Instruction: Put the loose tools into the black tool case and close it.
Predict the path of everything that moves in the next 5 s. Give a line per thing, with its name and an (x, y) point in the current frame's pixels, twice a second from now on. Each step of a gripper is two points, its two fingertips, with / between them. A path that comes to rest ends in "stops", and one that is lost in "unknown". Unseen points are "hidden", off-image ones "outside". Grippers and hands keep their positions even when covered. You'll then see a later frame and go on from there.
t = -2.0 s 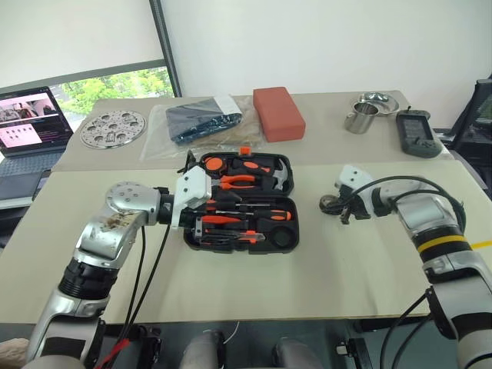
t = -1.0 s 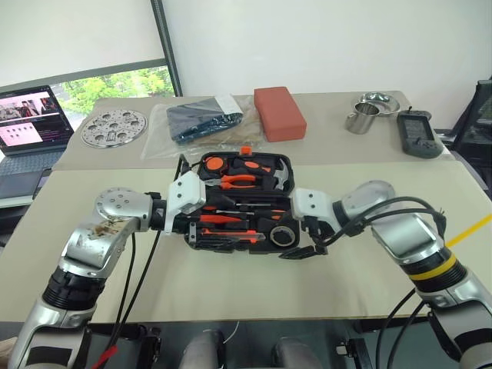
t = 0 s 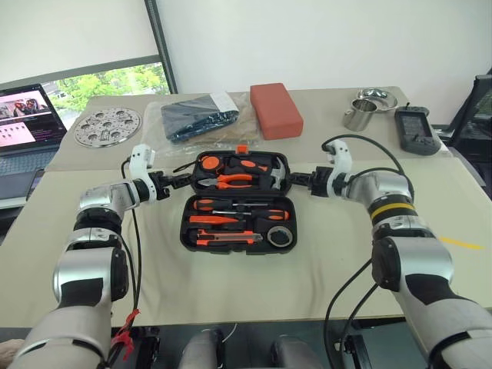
black tool case: (239, 204) (238, 204) (238, 204) (238, 203) (238, 204) (237, 230) (240, 232) (235, 232) (227, 205) (225, 199) (224, 199)
roll of black tape: (280, 237) (281, 236) (281, 236) (280, 238) (280, 244) (280, 251) hidden hidden hidden hidden hidden
left gripper: (198, 176)/(197, 180) (195, 166)/(198, 175) (194, 163)/(197, 173) (192, 161)/(194, 171) (185, 169)/(187, 176) (173, 211)/(175, 220) (141, 180)/(157, 208) (200, 158)/(209, 189) (208, 181)/(213, 211) (213, 189)/(216, 207) (220, 194)/(221, 199)
right gripper: (285, 177)/(285, 181) (281, 175)/(281, 180) (280, 175)/(280, 179) (283, 175)/(282, 179) (293, 183)/(291, 190) (305, 222)/(305, 239) (330, 241)/(329, 268) (274, 271)/(273, 277) (270, 212)/(270, 214) (259, 211)/(259, 213) (244, 227)/(244, 229)

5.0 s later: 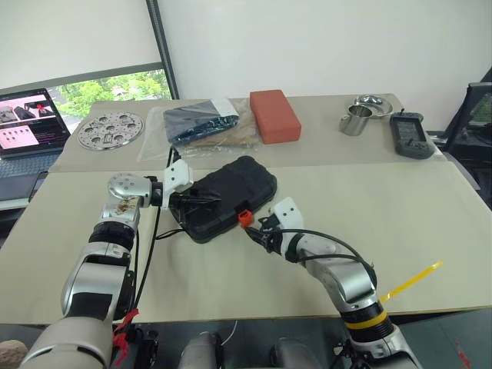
right gripper: (244, 227)/(244, 229) (241, 228)/(241, 230) (238, 227)/(238, 229) (239, 223)/(238, 225) (242, 221)/(241, 224) (244, 220)/(243, 222) (246, 218)/(245, 221) (248, 218)/(247, 220) (246, 217)/(246, 219) (242, 215)/(241, 217) (240, 214)/(239, 216)

